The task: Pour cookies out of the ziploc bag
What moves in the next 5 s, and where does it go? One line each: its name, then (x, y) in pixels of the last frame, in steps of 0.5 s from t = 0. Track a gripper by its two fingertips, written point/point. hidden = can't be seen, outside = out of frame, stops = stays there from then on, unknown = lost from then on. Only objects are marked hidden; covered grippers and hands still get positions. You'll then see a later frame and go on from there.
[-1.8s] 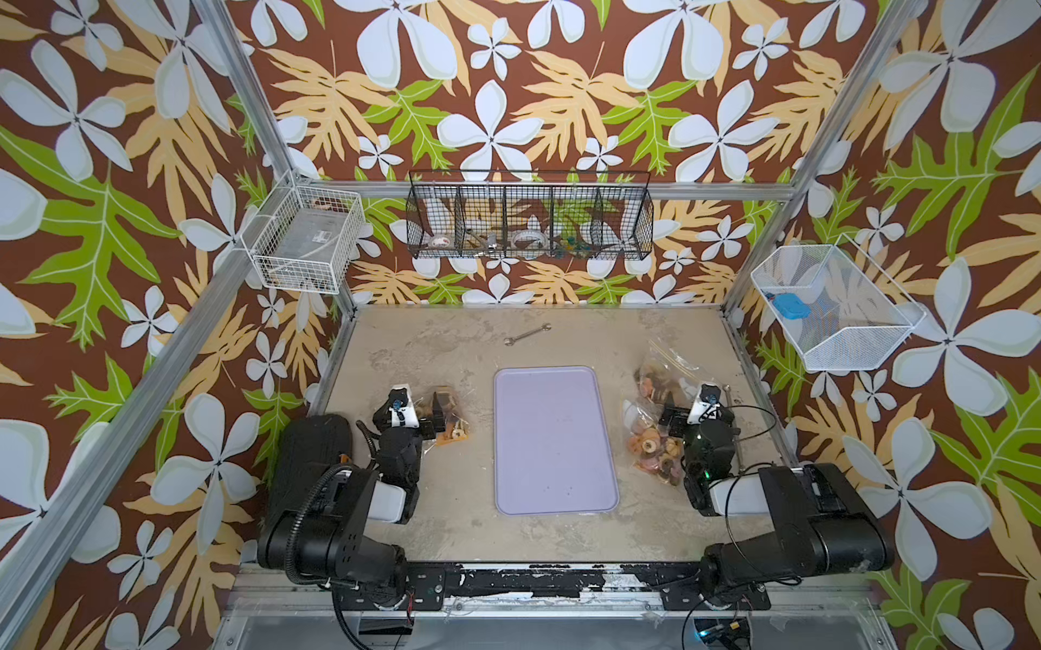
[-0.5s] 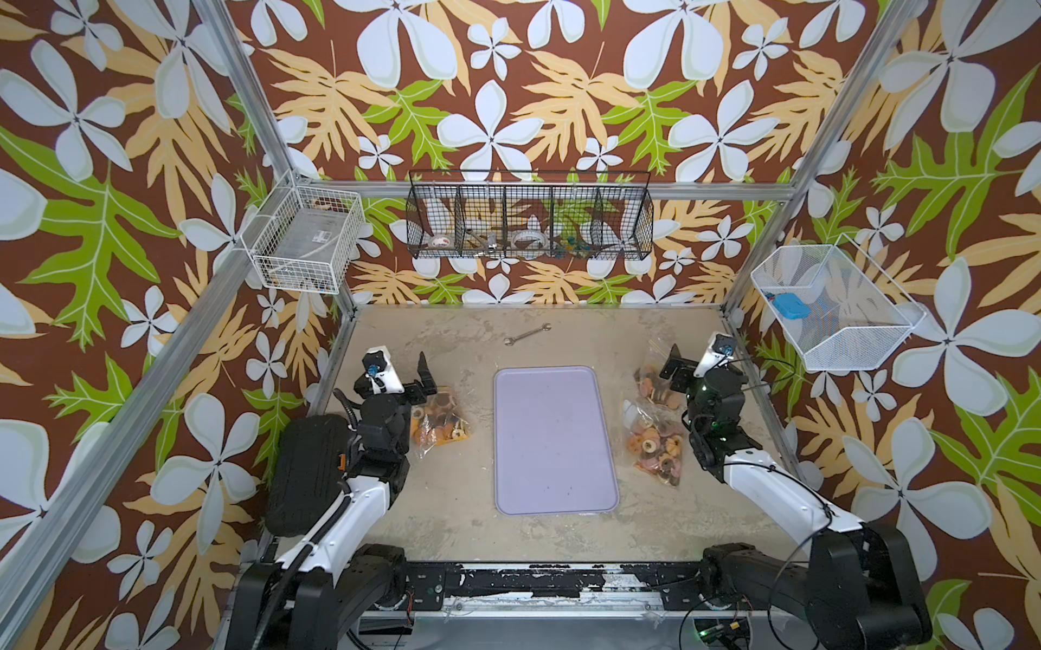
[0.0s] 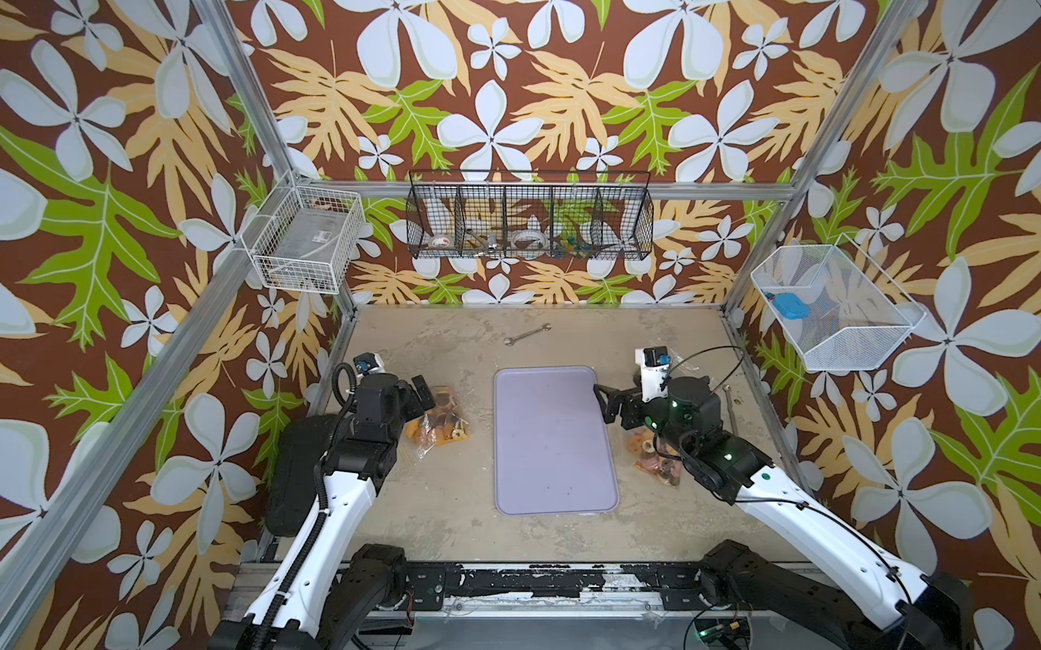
clear ziploc bag of cookies: (436, 421) (436, 421) (436, 421) (436, 421) (434, 418) (431, 415) (424, 409) (461, 424) (480, 430) stops
robot's left gripper: (381, 396)/(421, 379) (365, 423)/(394, 397) (368, 422)/(391, 399) (385, 418)/(395, 409) (390, 414)/(392, 413) (393, 405)/(394, 405) (412, 377)/(412, 377) (465, 398)/(466, 398) (461, 393)/(489, 379) (468, 431)/(491, 426) (494, 444)/(507, 445)
robot's right gripper: (595, 386)/(633, 377) (580, 439)/(610, 416) (592, 446)/(620, 419) (596, 453)/(624, 426) (595, 453)/(623, 426) (596, 455)/(624, 429) (592, 460)/(620, 436) (586, 459)/(614, 437) (572, 461)/(599, 442) (560, 464)/(586, 448) (558, 469)/(582, 453)

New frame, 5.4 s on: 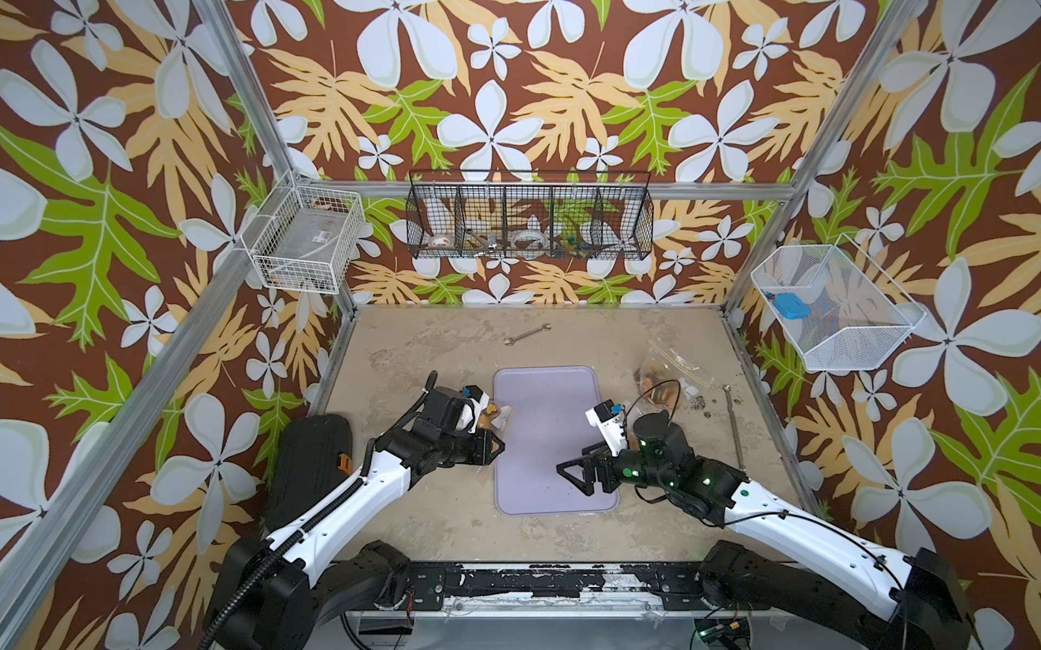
robot's right gripper: (558, 469)/(582, 453) (545, 461)/(566, 449) (512, 453)/(528, 447) (502, 445)/(514, 443) (508, 441)/(513, 440) (513, 439)/(522, 438) (507, 443)/(515, 442) (506, 440)/(512, 440) (513, 438)/(514, 438) stops

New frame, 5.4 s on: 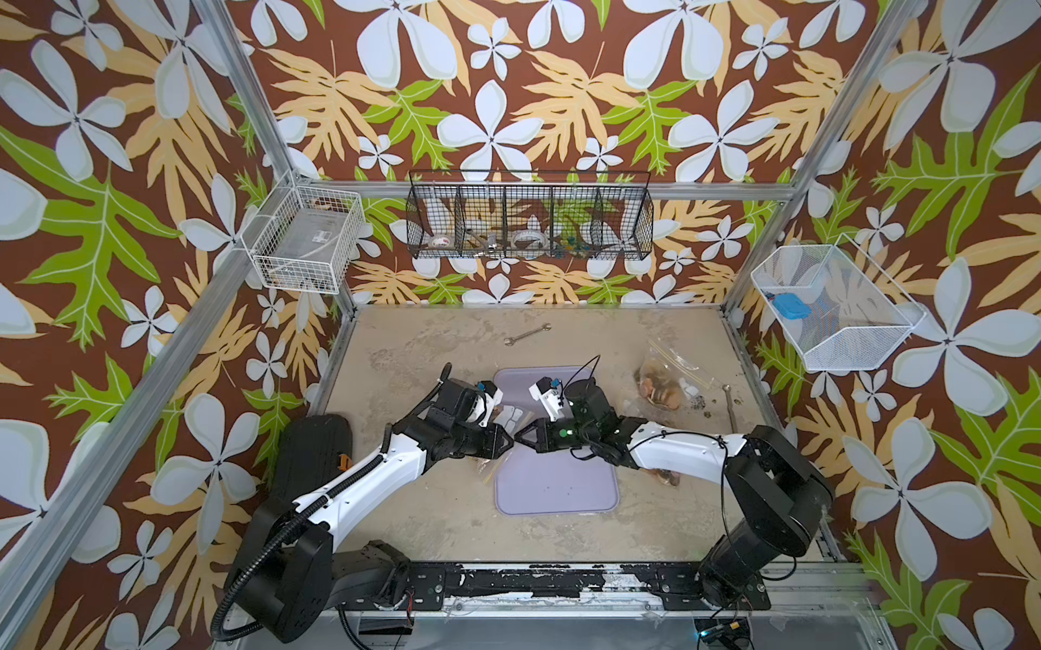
robot's left gripper: (505, 443)/(514, 444) (509, 445)/(510, 445) (510, 443)/(511, 443) (510, 442)/(511, 442) (505, 438)/(506, 439) stops

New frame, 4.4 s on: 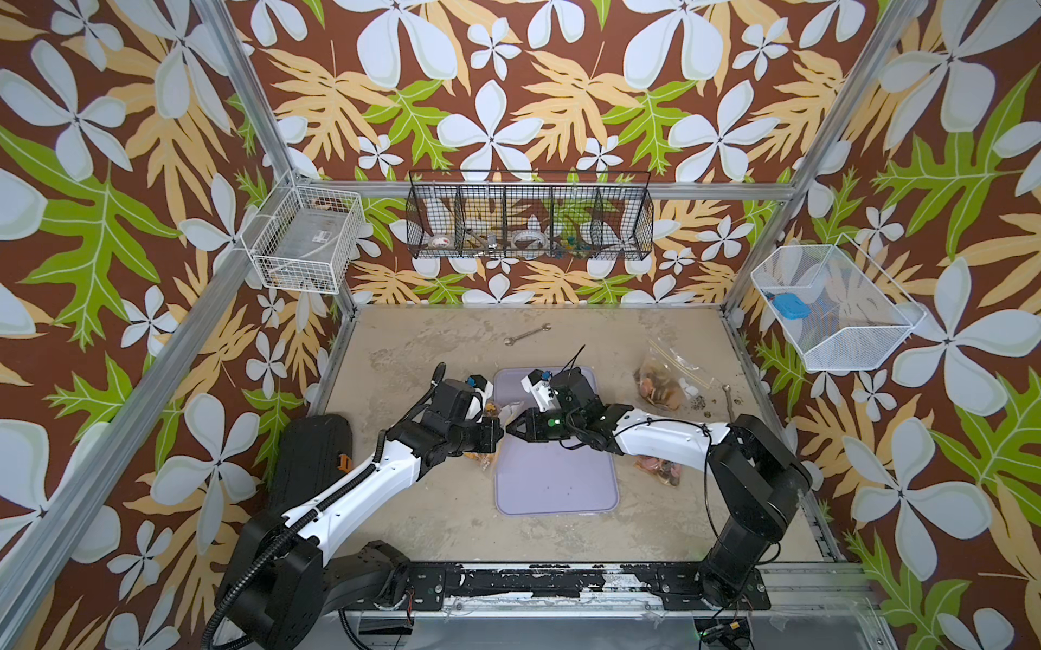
robot's left gripper: (503, 434)/(503, 434) (502, 434)/(503, 434) (501, 431)/(502, 431) (500, 429)/(501, 429) (496, 422)/(497, 422) (497, 418)/(498, 418) (499, 419)/(500, 419) (500, 420)/(501, 420) (504, 414)/(505, 414) (487, 402)/(488, 402) (485, 411)/(486, 411)
robot's right gripper: (507, 430)/(511, 430) (508, 430)/(509, 430) (516, 428)/(518, 428) (527, 429)/(528, 428) (544, 426)/(546, 426) (537, 406)/(545, 406) (562, 378)/(563, 378) (558, 384)/(569, 389) (533, 431)/(565, 431) (525, 424)/(552, 422) (528, 436)/(560, 430)

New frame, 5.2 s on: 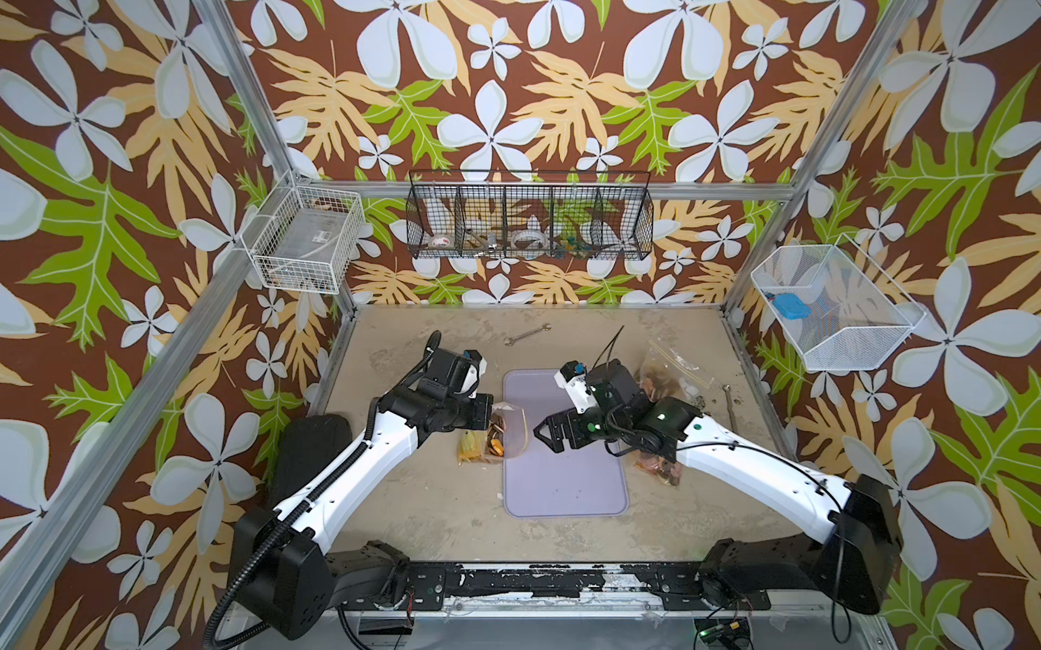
robot's left gripper: (490, 413)/(491, 413) (498, 405)/(499, 405) (499, 404)/(500, 404) (500, 406)/(501, 406) (506, 409)/(507, 409) (507, 406)/(507, 406) (505, 405)/(509, 405) (456, 403)/(492, 400) (418, 424)/(451, 408) (417, 415)/(449, 399) (428, 423)/(457, 407)
robot's right gripper: (534, 433)/(567, 421) (503, 450)/(522, 427) (486, 449)/(502, 432) (496, 455)/(512, 441) (494, 451)/(510, 435) (493, 454)/(505, 442) (498, 450)/(499, 449) (503, 435)/(504, 434) (471, 428)/(472, 428) (478, 401)/(478, 401) (512, 417)/(513, 417)

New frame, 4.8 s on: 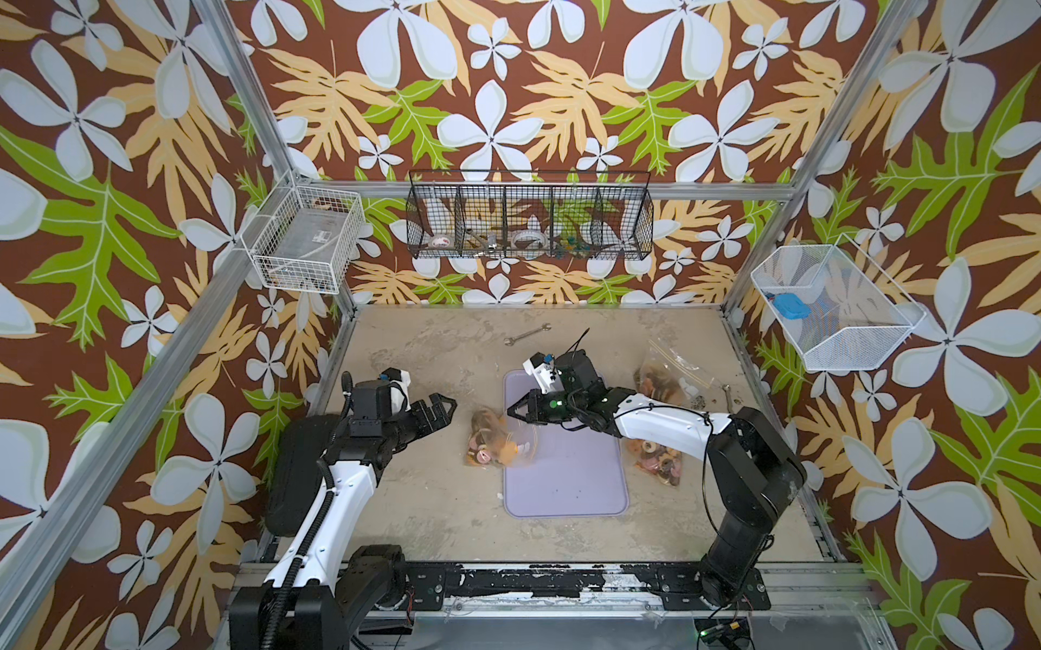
clear ziploc bag of cookies: (498, 437) (501, 440) (487, 434) (495, 435) (503, 436) (512, 437) stops
robot's left gripper: (424, 419)/(455, 403) (438, 424)/(464, 406) (438, 410)/(464, 391) (438, 424)/(463, 405) (447, 422)/(471, 402) (485, 416)/(508, 398) (456, 417)/(488, 403) (486, 426)/(516, 412) (462, 419)/(496, 409) (468, 422)/(487, 418) (478, 424)/(484, 423)
robot's right gripper: (507, 412)/(508, 413) (514, 416)/(515, 416) (487, 411)/(488, 410) (523, 422)/(523, 422) (526, 423)/(527, 423) (537, 426)/(537, 426) (542, 434)/(543, 434) stops

